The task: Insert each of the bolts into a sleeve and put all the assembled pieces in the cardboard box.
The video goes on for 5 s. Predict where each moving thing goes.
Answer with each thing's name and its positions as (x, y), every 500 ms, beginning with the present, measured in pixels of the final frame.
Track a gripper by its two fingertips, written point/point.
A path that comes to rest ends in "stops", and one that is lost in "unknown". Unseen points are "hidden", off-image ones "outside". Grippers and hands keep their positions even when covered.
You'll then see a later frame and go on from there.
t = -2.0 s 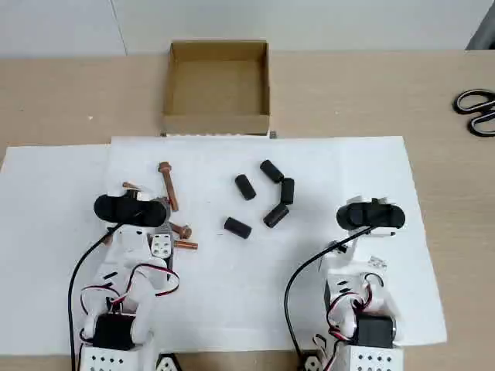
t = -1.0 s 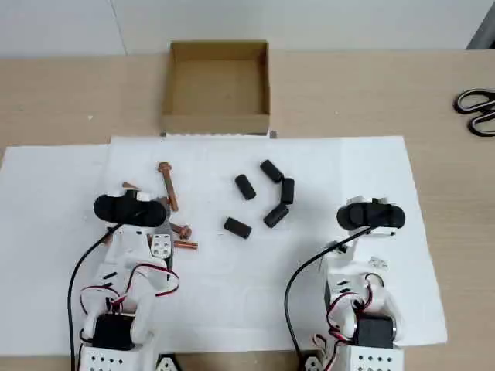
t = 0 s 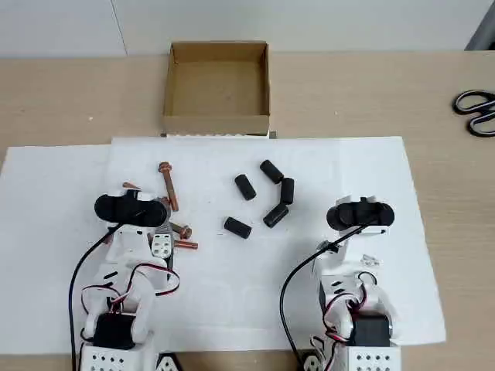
left gripper: (155, 200)/(163, 200) (156, 200)/(164, 200) (146, 194)/(154, 194) (132, 176)/(141, 176) (120, 171)/(129, 170) (110, 174)/(119, 174) (102, 177)/(111, 176) stops
right gripper: (333, 225)/(341, 223) (333, 225)/(342, 223) (334, 222)/(347, 220) (334, 210)/(363, 206) (322, 199)/(354, 196) (301, 189)/(329, 189) (283, 181)/(307, 183) (277, 180)/(301, 183) (275, 186)/(299, 191) stops

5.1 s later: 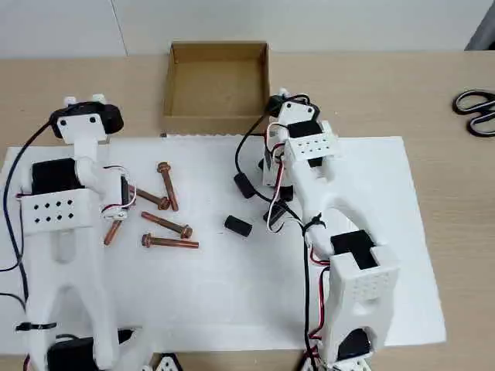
black sleeve: (287, 191) (288, 197) (309, 194) (324, 200) (336, 210) (343, 216) (343, 216) (342, 216) (338, 216) (335, 216) (334, 216)
left gripper: (103, 180)/(112, 179) (103, 180)/(112, 179) (99, 173)/(109, 172) (106, 175)/(120, 173) (121, 182)/(140, 179) (133, 184)/(156, 179) (138, 177)/(168, 170) (141, 176)/(175, 167) (147, 178)/(176, 171) (153, 180)/(177, 175) (157, 180)/(174, 175)
right gripper: (275, 187)/(298, 192) (281, 194)/(295, 198) (301, 191)/(316, 195) (316, 196)/(332, 201) (328, 207)/(345, 211) (335, 213)/(352, 218) (335, 213)/(352, 218) (333, 213)/(350, 218) (330, 213)/(347, 218) (326, 213)/(343, 218) (326, 213)/(343, 218)

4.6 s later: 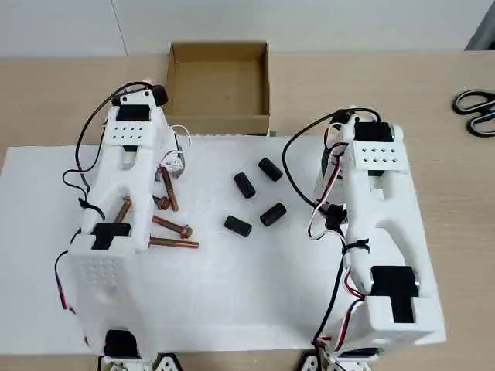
black sleeve: (334, 216) (334, 216) (332, 212) (327, 201) (321, 198) (314, 200) (296, 207) (244, 229) hidden hidden hidden
copper bolt: (169, 185) (168, 186) (166, 181) (163, 167) (161, 156) (160, 149) (161, 146) (174, 164) (197, 190) (194, 188) (192, 193)
left gripper: (154, 181)/(177, 175) (158, 179)/(173, 175) (159, 172)/(169, 169) (156, 156)/(165, 154) (152, 144)/(162, 141) (148, 134)/(159, 130) (146, 130)/(158, 124) (158, 153)/(172, 145) (180, 179)/(197, 172) (176, 177)/(194, 170) (173, 182)/(192, 175)
right gripper: (326, 213)/(343, 218) (326, 213)/(343, 218) (323, 209)/(341, 214) (318, 200)/(335, 203) (311, 198)/(329, 199) (304, 202)/(323, 200) (286, 211)/(305, 205) (233, 234)/(248, 223) (216, 238)/(231, 226) stops

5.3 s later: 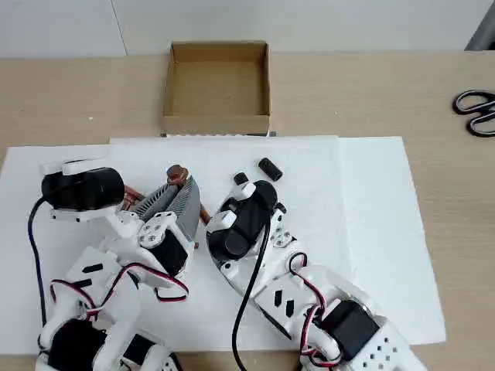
black sleeve: hidden hidden hidden hidden hidden hidden hidden hidden hidden (269, 172) (253, 115)
copper bolt: (191, 196) (194, 196) (194, 198) (203, 212) (205, 218) (210, 219) (219, 218) (231, 213) (250, 196) (267, 164) (252, 109)
left gripper: (172, 184)/(191, 177) (176, 187)/(196, 180) (176, 188)/(196, 181) (188, 202)/(207, 197) (191, 209)/(209, 205) (185, 204)/(207, 202) (176, 194)/(206, 195) (152, 186)/(177, 188) (124, 190)/(133, 190) (127, 202)/(136, 202) (145, 202)/(153, 203)
right gripper: (213, 238)/(227, 226) (208, 243)/(222, 230) (210, 240)/(225, 227) (209, 242)/(223, 229) (207, 241)/(221, 229) (211, 238)/(225, 226) (218, 235)/(232, 222) (229, 228)/(243, 216) (247, 210)/(262, 200) (261, 177)/(278, 169) (245, 120)/(262, 114)

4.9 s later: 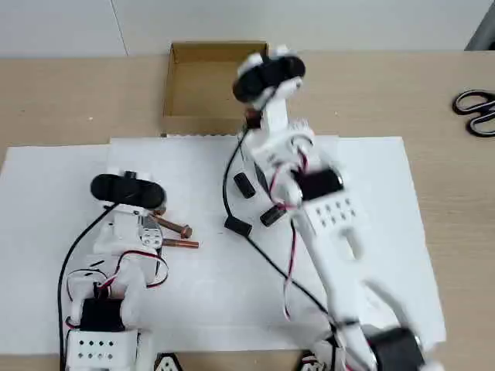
black sleeve: (255, 125) (245, 75) (249, 85) (253, 96) (258, 106) hidden hidden hidden (258, 106) hidden hidden
copper bolt: (254, 119) (244, 68) (248, 78) (252, 87) (256, 97) hidden hidden hidden (256, 97) stops
black sleeve: hidden (270, 169) (270, 169) (270, 169) (270, 169) (270, 169) (270, 169) (270, 169) (270, 169) (270, 170) (290, 180)
left gripper: (141, 199)/(148, 200) (163, 211)/(171, 213) (163, 211)/(171, 213) (163, 211)/(171, 213) (163, 211)/(171, 213) (163, 211)/(171, 213) (163, 211)/(171, 213) (159, 210)/(167, 212) (154, 209)/(162, 211) (154, 209)/(162, 211) (147, 206)/(155, 208)
right gripper: (247, 130)/(264, 124) (237, 80)/(253, 74) (241, 83)/(259, 78) (244, 86)/(265, 81) (247, 90)/(271, 84) (249, 122)/(272, 114) (257, 157)/(276, 147) (259, 170)/(277, 158) (260, 179)/(277, 164) (263, 176)/(276, 164) (282, 184)/(296, 175)

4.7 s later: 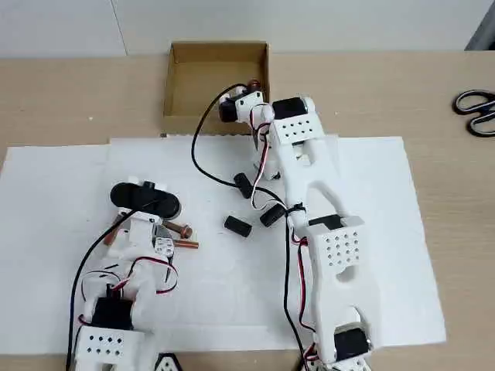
black sleeve: (271, 170) (302, 186) (334, 203) (364, 221) (378, 245) (376, 249) (376, 249) hidden hidden (367, 228) (341, 221)
copper bolt: (119, 220) hidden hidden hidden (119, 220) (119, 220) (119, 220) (118, 220) (114, 216) (102, 196) (118, 142)
left gripper: (154, 209)/(162, 211) (142, 204)/(151, 206) (131, 199)/(140, 201) (116, 196)/(127, 198) (97, 202)/(114, 206) (104, 205)/(123, 212) (111, 207)/(130, 215) (114, 207)/(128, 213) (114, 203)/(124, 207) (100, 179)/(110, 182) (111, 127)/(128, 126)
right gripper: (264, 175)/(276, 165) (295, 190)/(308, 181) (326, 205)/(341, 198) (355, 223)/(371, 217) (370, 247)/(386, 241) (367, 250)/(384, 245) (368, 250)/(384, 245) (370, 247)/(387, 243) (369, 242)/(387, 239) (357, 231)/(377, 229) (329, 226)/(352, 223)

